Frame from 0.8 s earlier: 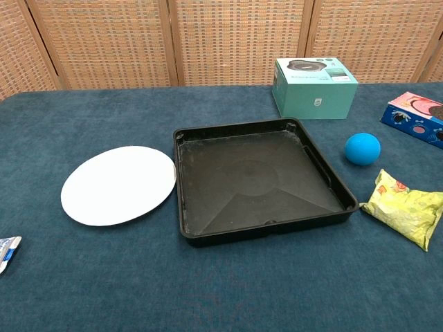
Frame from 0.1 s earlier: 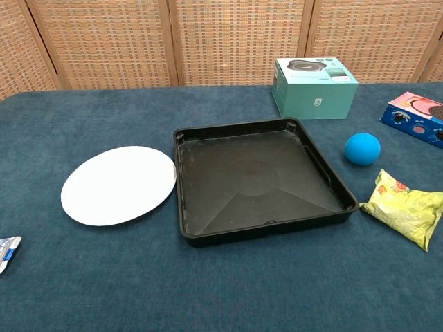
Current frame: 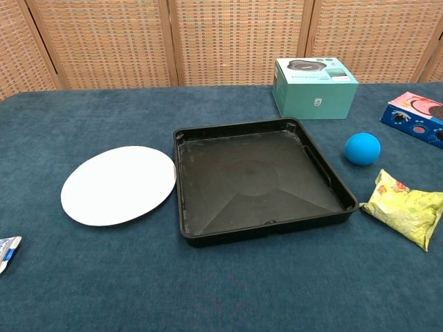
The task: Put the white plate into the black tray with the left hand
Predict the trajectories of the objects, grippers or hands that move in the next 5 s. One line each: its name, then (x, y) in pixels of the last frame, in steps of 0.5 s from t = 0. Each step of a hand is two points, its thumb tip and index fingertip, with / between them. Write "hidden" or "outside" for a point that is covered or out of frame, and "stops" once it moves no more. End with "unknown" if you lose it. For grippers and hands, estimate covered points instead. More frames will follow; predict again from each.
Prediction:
white plate: (118, 185) (118, 185) (118, 185) (118, 185) (118, 185) (118, 185) (120, 183) (122, 180) (121, 176) (123, 156) (137, 118)
left robot hand: outside outside (11, 185)/(34, 133) (41, 212)/(66, 167) (59, 221)/(81, 182) (71, 222)/(91, 187) (79, 216)/(96, 190) (86, 209)/(99, 192) (87, 202)/(92, 193) (90, 173)/(91, 168) (109, 120)/(107, 114)

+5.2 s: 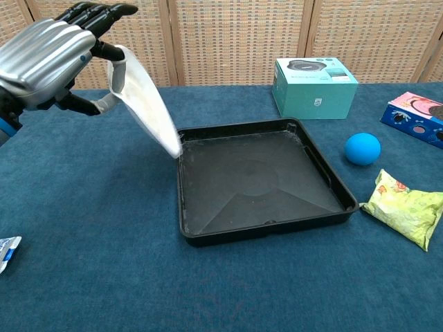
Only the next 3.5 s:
white plate: (145, 102) (188, 75) (234, 111) (255, 139) (259, 157) (259, 167) stops
left robot hand: (120, 95)/(116, 91) (153, 95)/(150, 89) (201, 130)/(199, 125) (224, 156)/(222, 151) (228, 175)/(240, 152) (220, 179)/(256, 115) (210, 166)/(250, 82) outside

